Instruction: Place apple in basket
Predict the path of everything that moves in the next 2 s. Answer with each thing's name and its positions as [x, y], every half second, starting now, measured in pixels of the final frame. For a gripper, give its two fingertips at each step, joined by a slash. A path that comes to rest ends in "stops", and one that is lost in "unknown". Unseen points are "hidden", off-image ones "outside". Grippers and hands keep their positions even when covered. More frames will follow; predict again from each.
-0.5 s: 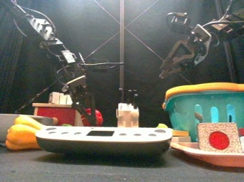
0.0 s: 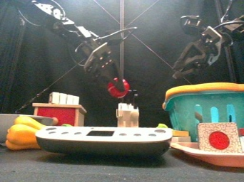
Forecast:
red apple: [119, 88] [154, 73] [171, 83] [173, 90] [173, 90]
left gripper: [123, 92]/[117, 92] [161, 74]/[151, 79] [180, 84]/[168, 89] [183, 91]/[170, 95] [183, 91]/[170, 96]
right gripper: [175, 78]/[173, 76] [189, 81]/[187, 79] stops

